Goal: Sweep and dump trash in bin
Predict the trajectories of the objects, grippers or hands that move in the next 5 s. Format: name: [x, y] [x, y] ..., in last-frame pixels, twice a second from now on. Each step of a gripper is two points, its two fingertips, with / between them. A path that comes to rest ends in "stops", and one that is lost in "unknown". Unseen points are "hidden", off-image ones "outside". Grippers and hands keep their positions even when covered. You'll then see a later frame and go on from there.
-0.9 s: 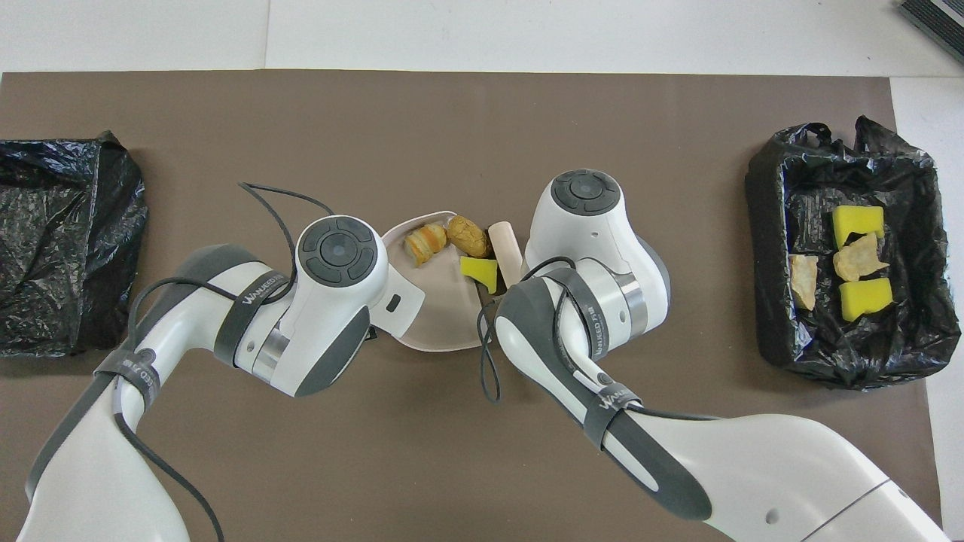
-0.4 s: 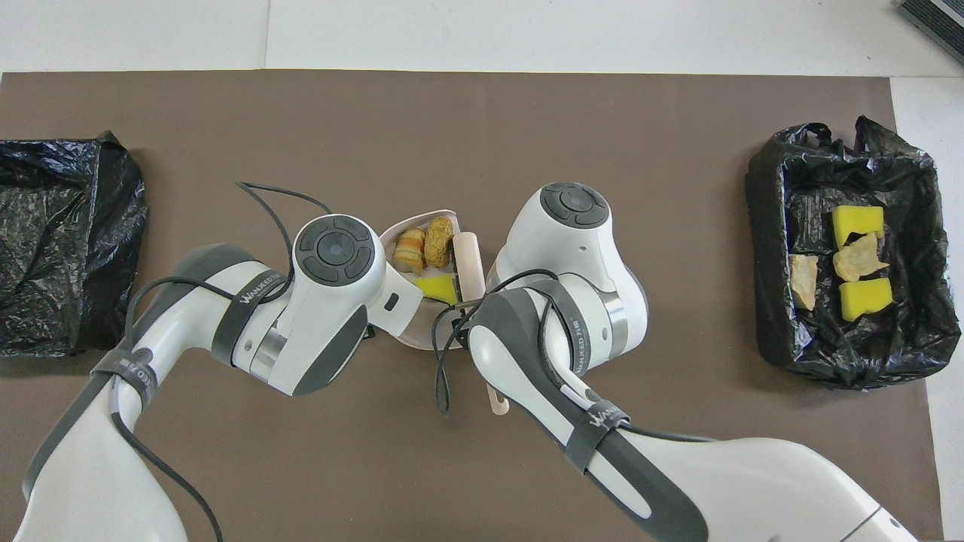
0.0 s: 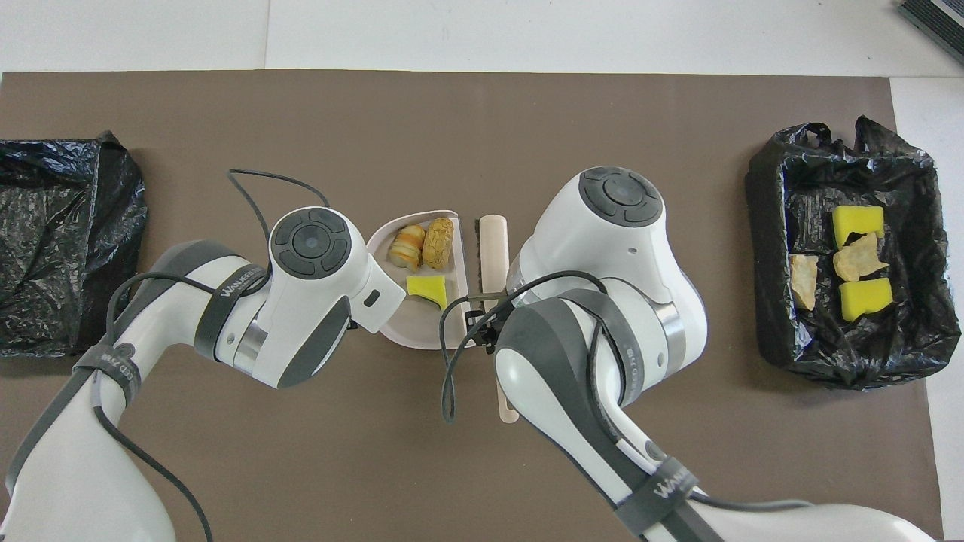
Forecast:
pale pink dustpan: [392, 280] [341, 268] [207, 250] [43, 237] [3, 236] [2, 229] hidden hidden hidden hidden [57, 224]
beige hand brush: [500, 318] [527, 382] [486, 434] [479, 438] [470, 432] stops
small striped croissant: [405, 245] [361, 231] [234, 210] [42, 199] hidden hidden [24, 213] [40, 223] [47, 227] [47, 227] hidden
golden brown nugget: [437, 242] [391, 232] [266, 211] [74, 194] hidden hidden [62, 227] [68, 226] [71, 226] [71, 226] hidden
yellow sponge piece: [428, 289] [370, 277] [240, 262] [58, 258] hidden hidden hidden hidden [3, 279] hidden hidden
robot's left gripper: [350, 297]/[348, 278] [288, 270]/[289, 251] [144, 251]/[147, 229] outside outside outside outside outside outside outside outside
robot's right gripper: [508, 345]/[491, 346] [533, 411]/[515, 410] [497, 462]/[480, 462] [491, 461]/[475, 462] [481, 454]/[464, 455] [504, 395]/[448, 395] [627, 273]/[567, 265] [811, 232]/[736, 221] [904, 298]/[818, 282] [917, 298]/[831, 287] [924, 296]/[838, 286]

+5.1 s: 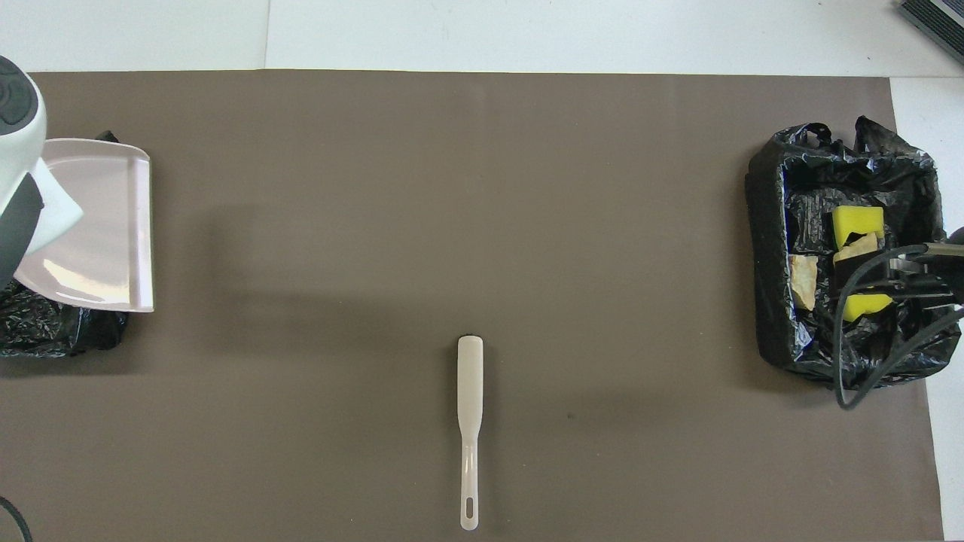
pale pink dustpan: [57, 224] [237, 220] [363, 219] [433, 208] [460, 198] [468, 198] stops
robot's left gripper: outside [201, 252]/[191, 232] [341, 264]/[325, 250] [423, 234]/[403, 229] [472, 228]/[453, 228] [475, 234]/[457, 233] [475, 232]/[429, 229] [355, 228]/[289, 233] [196, 226]/[116, 222] [67, 229]/outside [57, 243]/outside
robot's right gripper: [924, 295]/[838, 286] [937, 293]/[852, 289] [948, 294]/[863, 288] [940, 293]/[855, 289] [940, 293]/[854, 289] [941, 286]/[855, 282] [943, 279]/[858, 275] stops

